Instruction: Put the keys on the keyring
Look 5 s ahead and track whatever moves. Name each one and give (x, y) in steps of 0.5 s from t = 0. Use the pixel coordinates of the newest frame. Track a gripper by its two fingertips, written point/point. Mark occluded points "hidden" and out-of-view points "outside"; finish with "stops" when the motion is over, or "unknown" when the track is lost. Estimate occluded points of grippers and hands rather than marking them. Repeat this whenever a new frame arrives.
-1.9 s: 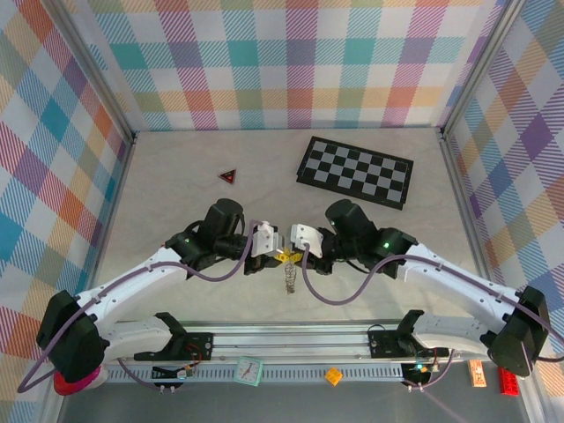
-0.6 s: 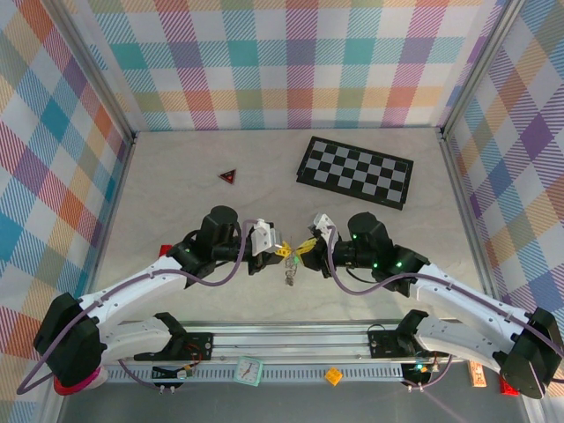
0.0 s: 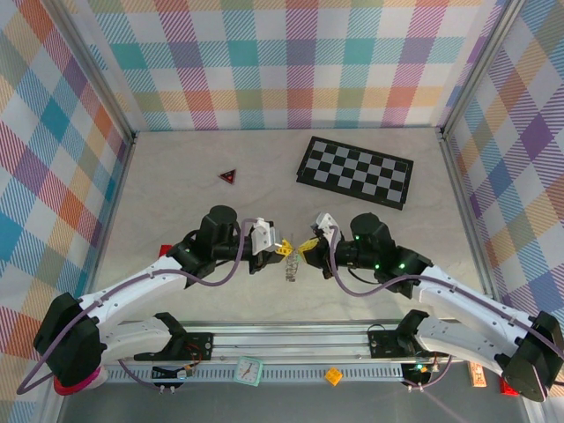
robot's right gripper: (299, 251)/(299, 251) (299, 254)/(301, 251) (301, 259)/(303, 251) stops

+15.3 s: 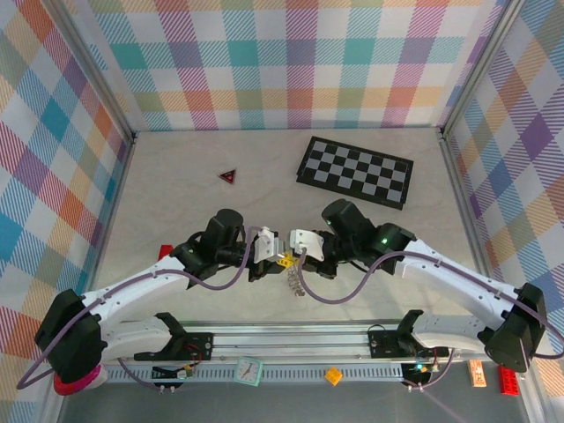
robot's right gripper: (297, 263)/(297, 262) (303, 268)/(304, 258) (299, 266)/(299, 260) (298, 263)/(298, 263) (298, 262)/(298, 262) (297, 263)/(297, 263) (303, 269)/(305, 260) (301, 268)/(302, 260) (300, 265)/(300, 263) (298, 266)/(298, 265) (304, 272)/(306, 262)

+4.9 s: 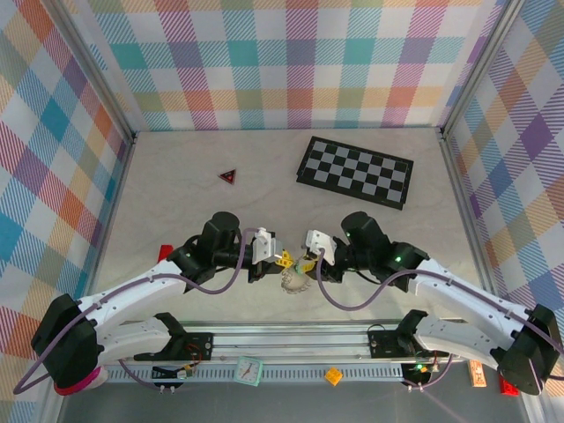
large metal keyring disc with small rings: (297, 272) (293, 269) (293, 267) (294, 269) (295, 271) (296, 272) (294, 266) (291, 258) (286, 252) (279, 244) (279, 242)
robot's left gripper: (292, 263)/(292, 263) (294, 259)/(294, 259) (295, 258)/(295, 258) (296, 258)/(296, 258) (295, 260)/(295, 260) (294, 260)/(294, 260) (293, 251)/(294, 262) (259, 226)/(267, 237) (203, 208)/(229, 213) (204, 213)/(229, 214) (210, 216)/(235, 218)
robot's right gripper: (302, 269)/(304, 259) (302, 278)/(304, 267) (296, 270)/(300, 259) (297, 263)/(299, 259) (301, 260)/(301, 260) (304, 259)/(304, 259) (305, 256)/(305, 255) (305, 247)/(306, 247) (268, 229)/(268, 229) (266, 231)/(266, 231) (308, 245)/(308, 245)

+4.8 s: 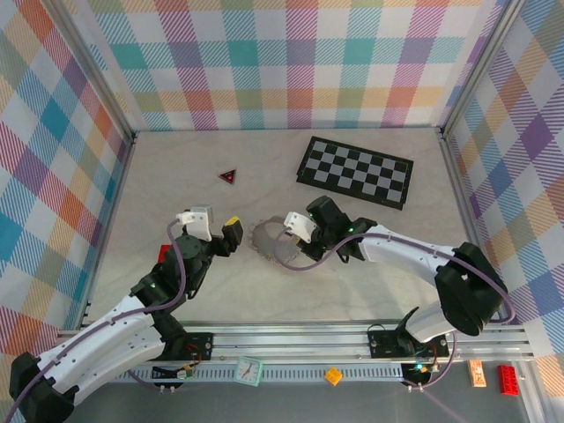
large metal keyring disc with small rings: (274, 240) (285, 245) (295, 248) (296, 248) (297, 248) (297, 248) (297, 248) (296, 248) (289, 239) (290, 248) (293, 258)
robot's left gripper: (210, 216)/(235, 218) (214, 219)/(239, 220) (218, 219)/(243, 220) (225, 217)/(251, 219) (218, 215)/(244, 215) (210, 218)/(236, 217) (211, 218)/(237, 218) (211, 219)/(237, 219) (226, 212)/(247, 218) (253, 216)/(265, 227) (267, 236)/(271, 247)
robot's right gripper: (299, 241)/(299, 241) (323, 250)/(323, 249) (334, 256)/(337, 245) (313, 247)/(321, 237) (316, 260)/(323, 253) (318, 262)/(323, 256) (322, 261)/(324, 258) (324, 260)/(324, 260) (314, 240)/(314, 240) (298, 241)/(298, 241) (290, 246)/(290, 246)

